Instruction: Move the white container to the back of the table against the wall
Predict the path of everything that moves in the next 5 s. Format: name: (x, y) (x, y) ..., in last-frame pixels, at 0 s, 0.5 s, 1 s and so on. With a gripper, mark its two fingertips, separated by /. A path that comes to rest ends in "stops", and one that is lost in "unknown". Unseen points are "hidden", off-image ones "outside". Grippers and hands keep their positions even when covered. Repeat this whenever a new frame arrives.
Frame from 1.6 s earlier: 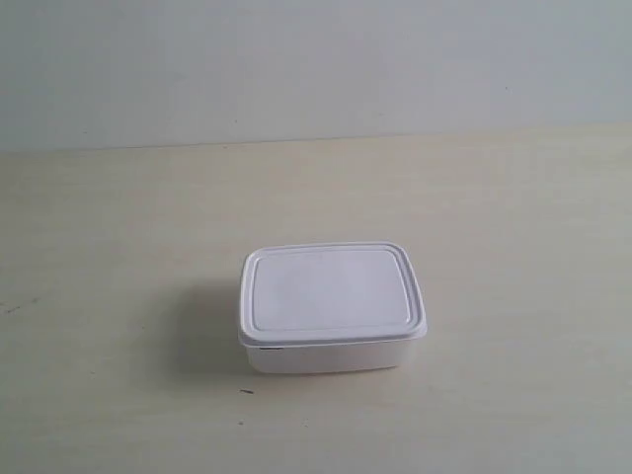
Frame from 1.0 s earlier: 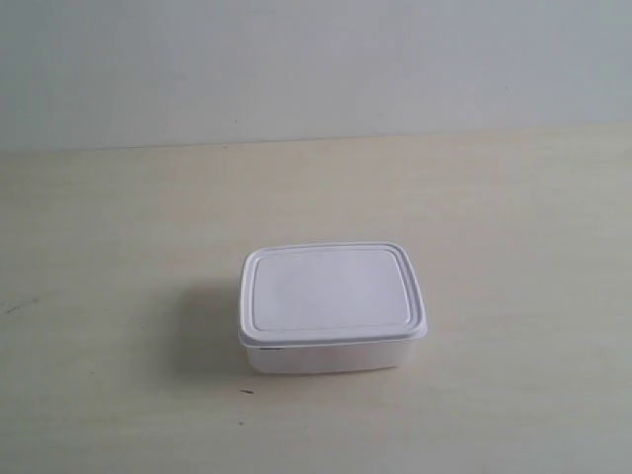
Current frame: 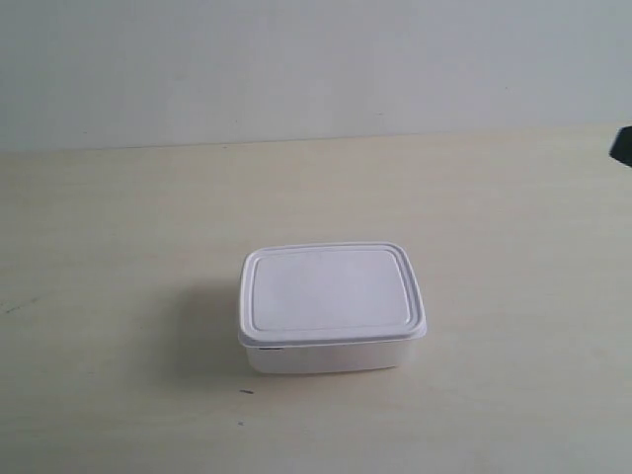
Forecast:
white lidded container: (332, 307) (332, 307) (332, 307) (332, 307) (332, 307) (332, 307) (327, 293) (316, 258) (307, 232) (302, 210) (299, 186)
robot's left gripper: outside (13, 191)/(15, 191) (243, 303)/(245, 303) (283, 423)/(285, 423) (285, 417)/(287, 417) (305, 397)/(307, 398) (313, 376)/(315, 376) (301, 324)/(302, 325) (291, 282)/(293, 282) (284, 264)/(285, 264) (284, 230)/(285, 230)
robot's right gripper: (617, 147)/(618, 148) (542, 93)/(543, 93) (399, 275)/(400, 275) (417, 388)/(418, 388) (400, 398)/(400, 398) (394, 383)/(394, 384) (385, 360)/(386, 360) (362, 316)/(363, 316) (344, 281)/(345, 281) (326, 252)/(327, 252) (322, 223)/(322, 223)

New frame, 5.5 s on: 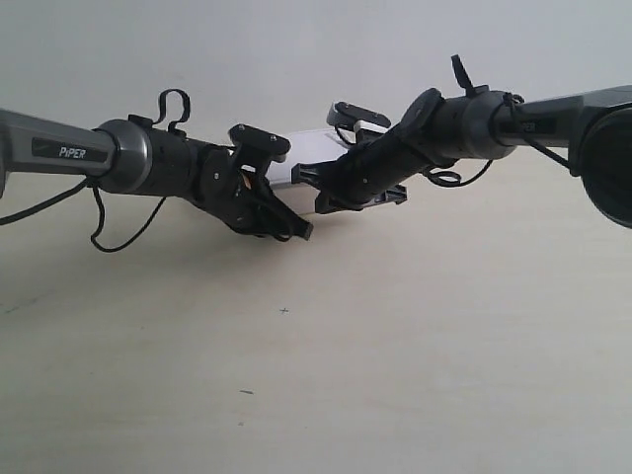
white lidded container: (298, 174) (299, 164) (298, 156) (296, 151) stops
robot's left gripper: (279, 228)/(280, 228) (276, 203)/(277, 204) (276, 195)/(277, 196) (273, 181)/(274, 182) (273, 179)/(274, 179) (276, 176)/(277, 176) (225, 176)/(226, 176) (225, 170)/(226, 170) (224, 167)/(225, 168) (204, 102)/(205, 103) (63, 62)/(64, 63)
robot's right gripper: (317, 208)/(318, 208) (326, 192)/(326, 192) (320, 183)/(320, 183) (322, 177)/(322, 177) (323, 177)/(324, 177) (376, 154)/(377, 154) (339, 168)/(339, 168) (336, 168)/(336, 168) (334, 170)/(335, 170) (370, 152)/(371, 152) (520, 93)/(520, 93)

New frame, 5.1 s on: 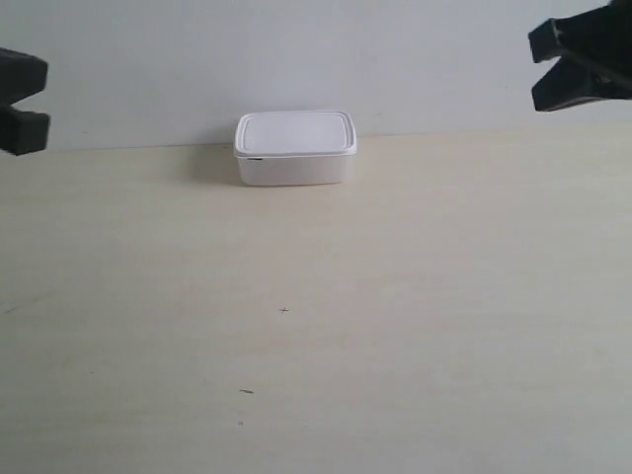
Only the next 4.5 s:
robot's left gripper: (34, 69)/(36, 70) outside outside outside outside outside outside outside outside outside
robot's right gripper: (538, 104)/(539, 105) outside outside outside outside outside outside outside outside outside

